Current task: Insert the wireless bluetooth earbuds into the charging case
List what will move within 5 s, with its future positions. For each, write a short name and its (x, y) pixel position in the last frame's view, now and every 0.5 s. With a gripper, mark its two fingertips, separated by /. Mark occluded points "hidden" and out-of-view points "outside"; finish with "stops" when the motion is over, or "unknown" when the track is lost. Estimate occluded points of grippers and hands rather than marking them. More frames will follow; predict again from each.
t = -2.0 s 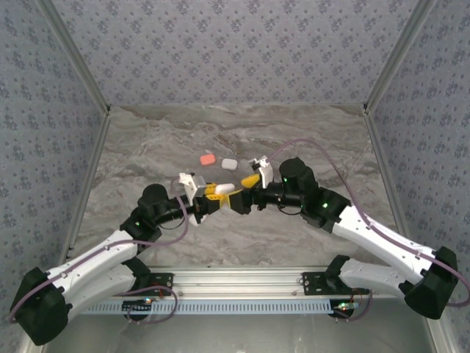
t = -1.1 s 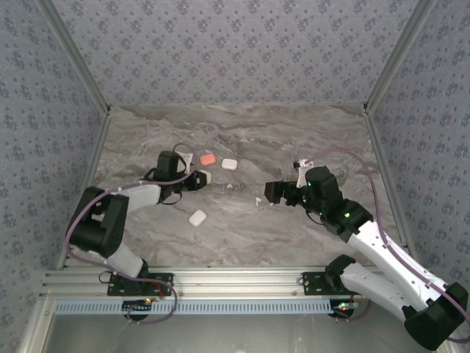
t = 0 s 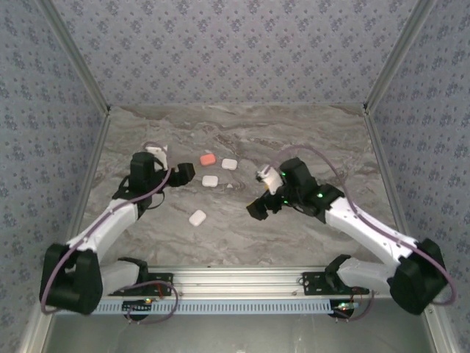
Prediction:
white charging case: (197, 218) (197, 218) (197, 218) (198, 217) (213, 206) (238, 184) (241, 183) stops
robot's left gripper: (175, 168)/(192, 166) (144, 186)/(163, 176) (135, 195)/(154, 182) (137, 197)/(155, 183) (154, 189)/(168, 179) (205, 183)/(215, 184) (237, 184)/(245, 186) (243, 184)/(246, 185) (242, 180)/(244, 181) (238, 182)/(240, 185) (238, 182)/(240, 186)
robot's right gripper: (248, 206)/(265, 188) (216, 216)/(213, 192) (205, 221)/(199, 203) (202, 222)/(198, 211) (220, 207)/(219, 196) (243, 189)/(248, 178) (245, 190)/(250, 179) (246, 189)/(252, 177) (253, 194)/(269, 168) (254, 189)/(271, 168) (247, 181)/(263, 162)

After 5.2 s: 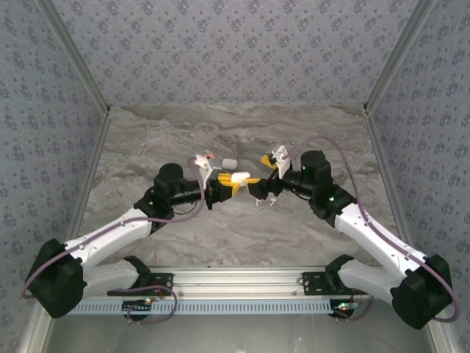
white charging case: (240, 179) (239, 178) (238, 181) (228, 189) (225, 188) stops
robot's left gripper: (237, 181)/(239, 185) (235, 181)/(237, 184) (235, 185)/(237, 189) (225, 193)/(227, 197) (222, 193)/(224, 197) stops
robot's right gripper: (246, 179)/(261, 161) (244, 174)/(260, 156) (248, 169)/(266, 151) (262, 178)/(280, 169) (271, 195)/(284, 193) (270, 201)/(281, 199) (273, 202)/(285, 199) (279, 198)/(289, 196) (269, 200)/(278, 197) (269, 201)/(278, 198) (274, 200)/(282, 198)

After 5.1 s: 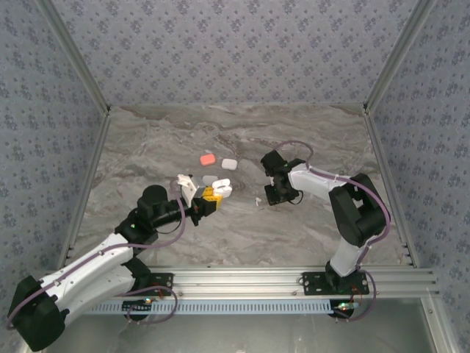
white charging case: (222, 188) (222, 188) (224, 188) (231, 186) (236, 185) (238, 185) (238, 186) (237, 186) (236, 184) stops
white earbud: hidden hidden hidden (257, 171) (246, 176) (235, 181) (233, 181) stops
robot's left gripper: (219, 193)/(221, 197) (219, 193)/(221, 197) (219, 193)/(221, 197) (228, 192)/(230, 195) (236, 189)/(238, 193) (237, 190)/(238, 194) (238, 189)/(239, 193) (237, 189)/(238, 193) (236, 188)/(237, 192) (231, 186)/(233, 190) (230, 184)/(233, 189)
robot's right gripper: (274, 200)/(283, 198) (273, 199)/(280, 197) (273, 195)/(276, 194) (261, 172)/(264, 170) (246, 175)/(247, 172) (235, 181)/(237, 178) (232, 181)/(234, 177) (233, 186)/(235, 182) (233, 188)/(237, 178) (248, 176)/(257, 165) (236, 187)/(251, 171)

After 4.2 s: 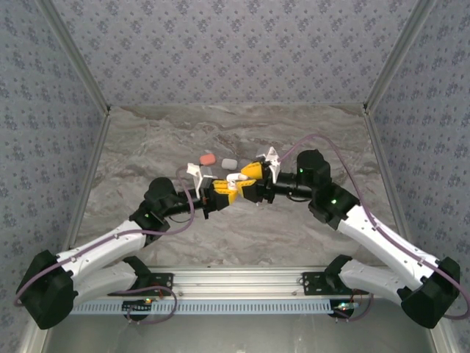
white charging case: (236, 183) (235, 182) (234, 181) (233, 181) (230, 181) (220, 186) (216, 188) stops
white earbud: (232, 184) (231, 184) (230, 183) (229, 183) (226, 184) (217, 189) (213, 190) stops
white earbud: (258, 201) (258, 201) (258, 201) (258, 201) (258, 201) (258, 201) hidden (258, 204) hidden (273, 201) (275, 201)
robot's left gripper: (235, 187)/(237, 191) (230, 184)/(232, 189) (231, 185)/(233, 189) (231, 186)/(233, 190) (227, 185)/(229, 189) (217, 191)/(219, 196) stops
robot's right gripper: (236, 184)/(242, 172) (248, 178)/(260, 167) (233, 185)/(250, 170) (233, 181)/(250, 167) (250, 173)/(269, 163) (257, 195)/(272, 193) (253, 200)/(263, 198) (255, 201)/(261, 198) (264, 199)/(266, 199) (272, 199)/(274, 200) (282, 199)/(287, 201)

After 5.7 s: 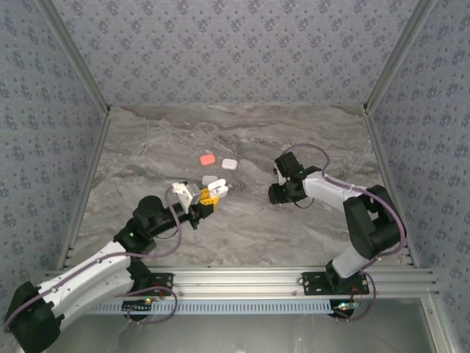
white charging case: (218, 189) (218, 189) (220, 188) (227, 186) (235, 185) stops
white earbud: (215, 192) (215, 192) (217, 191) (224, 189) (231, 186) (233, 186) (233, 186) (233, 186) (234, 185) hidden hidden
white earbud: (278, 202) hidden hidden hidden (240, 179) (240, 180) (240, 182) (241, 183) (242, 183) hidden hidden
robot's left gripper: (215, 194)/(218, 198) (215, 194)/(217, 198) (217, 193)/(219, 197) (229, 187)/(232, 191) (234, 189)/(236, 193) stops
robot's right gripper: (274, 198)/(285, 196) (274, 201)/(280, 200) (272, 182)/(278, 181) (252, 173)/(257, 171) (241, 176)/(247, 174) (241, 180)/(246, 177) (239, 183)/(246, 179) (239, 176)/(253, 168) (236, 182)/(251, 173) (233, 192)/(244, 179) (241, 193)/(257, 178)

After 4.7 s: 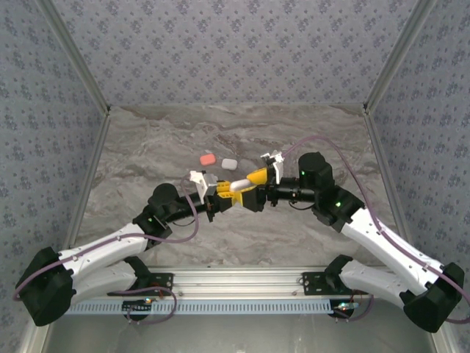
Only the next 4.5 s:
white charging case: (239, 187) (235, 183) (231, 179) (235, 180) (239, 183) stops
robot's left gripper: (236, 188)/(238, 192) (232, 185)/(234, 188) (229, 182)/(232, 183) (231, 182)/(236, 183) (229, 183)/(239, 183) (204, 166)/(223, 169) (147, 175)/(174, 172) (126, 178)/(153, 172) (135, 177)/(161, 176) (132, 169)/(157, 166)
robot's right gripper: (236, 194)/(247, 179) (258, 179)/(278, 170) (269, 187)/(291, 185) (269, 192)/(292, 190) (271, 191)/(294, 190) (299, 178)/(325, 181) (331, 183)/(355, 194) (318, 170)/(342, 174) (313, 170)/(338, 172) (313, 170)/(338, 171)

